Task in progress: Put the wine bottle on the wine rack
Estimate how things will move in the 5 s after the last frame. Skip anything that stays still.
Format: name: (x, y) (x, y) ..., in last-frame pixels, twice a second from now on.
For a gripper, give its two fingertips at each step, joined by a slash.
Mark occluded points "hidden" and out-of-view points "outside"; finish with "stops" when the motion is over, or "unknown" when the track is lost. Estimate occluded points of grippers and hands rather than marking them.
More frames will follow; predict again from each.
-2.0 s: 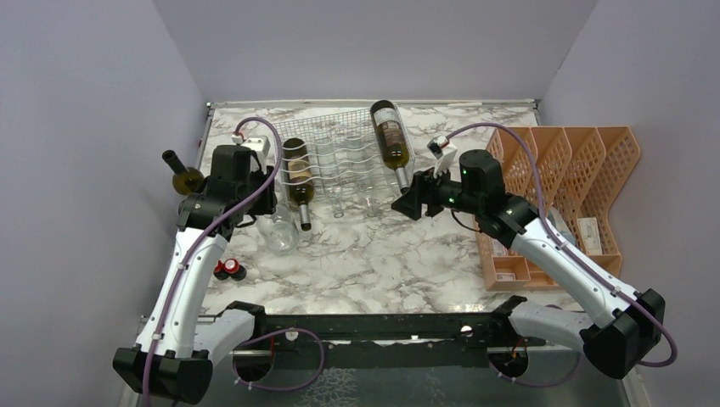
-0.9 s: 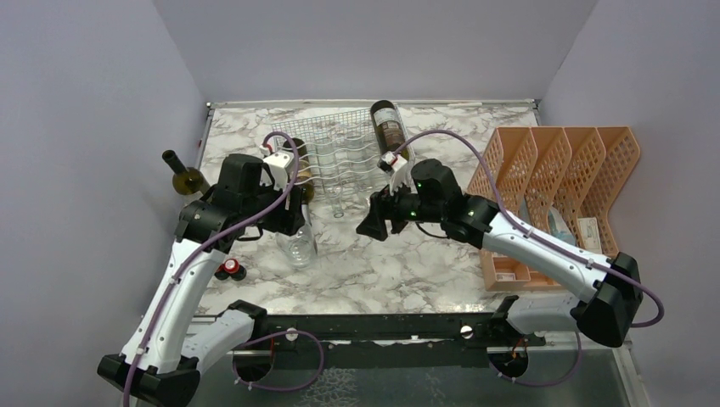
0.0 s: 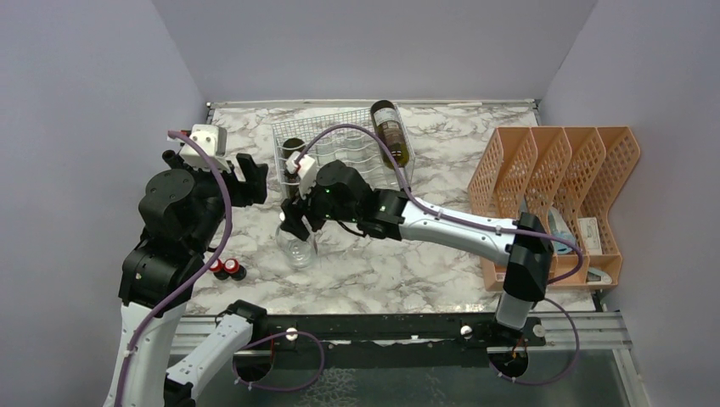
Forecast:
clear glass bottle: (296, 239) (296, 239) (315, 241) (331, 250) (334, 257) (335, 261) (332, 260) (331, 261) (328, 260) (328, 260) (336, 258)
robot's left gripper: (232, 161)/(266, 164) (232, 161)/(266, 164) (240, 164)/(274, 167) (282, 196)/(309, 197) (292, 225)/(318, 222) (301, 236)/(322, 232) (308, 233)/(324, 230) (309, 236)/(322, 234) (309, 236)/(322, 234) (308, 234)/(320, 231) (303, 234)/(323, 230)
robot's right gripper: (281, 228)/(296, 207) (278, 223)/(285, 213) (312, 233)/(319, 223) (355, 259)/(362, 249) (368, 281)/(375, 272) (373, 291)/(379, 282) (368, 290)/(374, 281) (362, 287)/(371, 275) (357, 285)/(366, 272) (356, 284)/(361, 275) (363, 285)/(368, 276)

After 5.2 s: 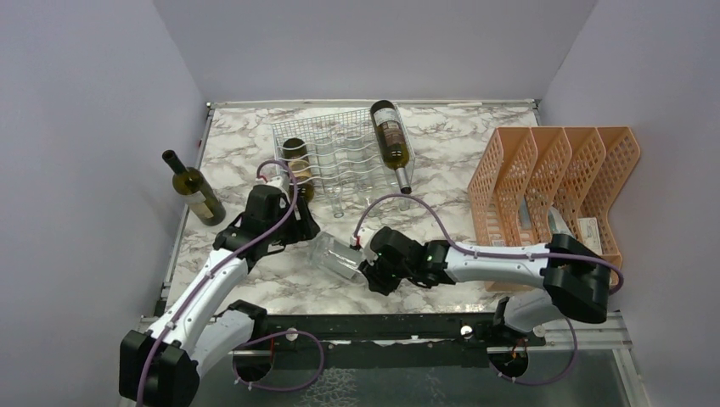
clear glass bottle: (339, 257) (335, 207) (335, 164) (343, 152) (352, 139) (354, 138) stops
robot's left gripper: (297, 232)/(319, 228) (264, 199)/(290, 194) (235, 192)/(266, 187) (237, 193)/(267, 190) (239, 193)/(270, 191) (241, 193)/(272, 191) (243, 193)/(274, 191) (224, 178)/(265, 175) (206, 171)/(248, 161) (173, 172)/(211, 155) (160, 173)/(183, 159)
robot's right gripper: (370, 287)/(375, 278) (371, 272)/(377, 263) (348, 192)/(359, 187) (353, 174)/(364, 172) (354, 173)/(365, 172) (355, 169)/(365, 168) (352, 161)/(369, 160) (348, 148)/(373, 147) (367, 161)/(390, 156) (382, 187)/(403, 177) (381, 194)/(401, 183)

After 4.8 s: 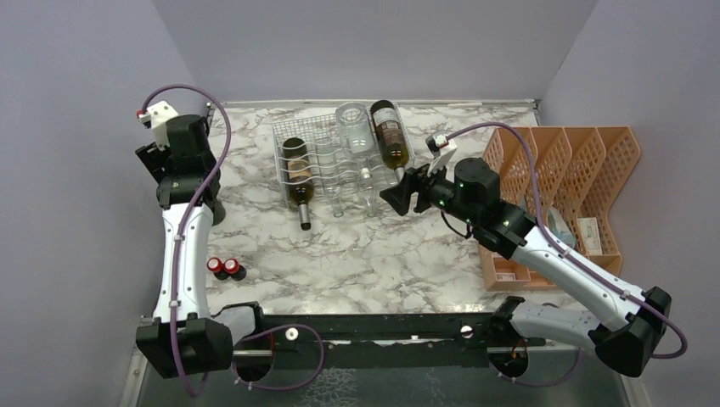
green wine bottle with cream label: (196, 192) (196, 194) (205, 198) (241, 209) (282, 223) (324, 237) (344, 242) (352, 247) (352, 247) (354, 247) (362, 241)
robot's left gripper: (161, 172)/(188, 156) (167, 166)/(184, 156) (178, 167)/(189, 162) (205, 164)/(218, 160) (280, 182)/(291, 187) (322, 201)/(329, 208) (344, 210)/(351, 218) (348, 197)/(364, 221) (321, 166)/(346, 192) (298, 172)/(329, 190) (323, 196)/(348, 223)
robot's right gripper: (382, 191)/(402, 181) (381, 193)/(400, 182) (381, 193)/(400, 182) (370, 203)/(387, 187) (357, 208)/(373, 193) (367, 209)/(383, 193) (373, 221)/(388, 202) (373, 232)/(385, 209) (353, 245)/(361, 219) (339, 225)/(342, 217) (356, 210)/(360, 202)

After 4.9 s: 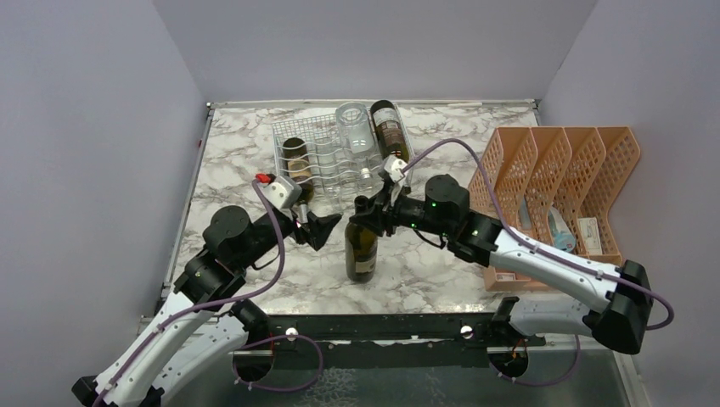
green wine bottle with cream label: (361, 244) (366, 230) (367, 222) (365, 216) (337, 196) (315, 198) (312, 203) (310, 205) (308, 206) (324, 178) (335, 149)
robot's left gripper: (312, 190)/(341, 215) (353, 211)/(368, 242) (370, 214)/(378, 248) (372, 211)/(380, 241) (339, 180)/(351, 209) (317, 179)/(322, 205) (319, 185)/(318, 208) (322, 188)/(319, 210) (320, 190)/(318, 212) (320, 183)/(320, 210) (281, 150)/(314, 178)
robot's right gripper: (350, 217)/(354, 209) (368, 197)/(374, 189) (370, 194)/(375, 186) (376, 193)/(381, 184) (409, 201)/(426, 176) (381, 210)/(401, 189) (360, 231)/(375, 211) (345, 245)/(356, 229) (347, 244)/(352, 237) (358, 226)/(365, 219) (358, 197)/(367, 192)

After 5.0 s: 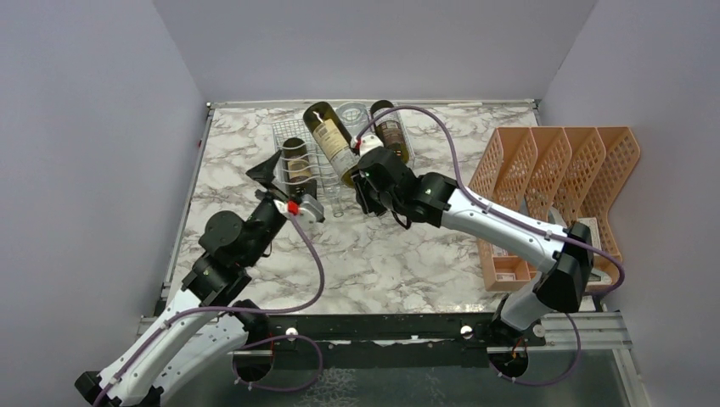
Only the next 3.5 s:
robot's left gripper: (282, 151)/(314, 179) (234, 151)/(278, 150) (250, 172)/(289, 169) (271, 182)/(308, 185) (275, 183)/(312, 185) (271, 183)/(309, 186) (247, 182)/(287, 185) (214, 175)/(257, 182)
robot's right gripper: (358, 197)/(368, 192) (337, 199)/(347, 197) (329, 194)/(339, 193) (326, 192)/(336, 192) (318, 187)/(339, 185) (329, 178)/(356, 177) (407, 187)/(438, 187) (478, 176)/(510, 177)

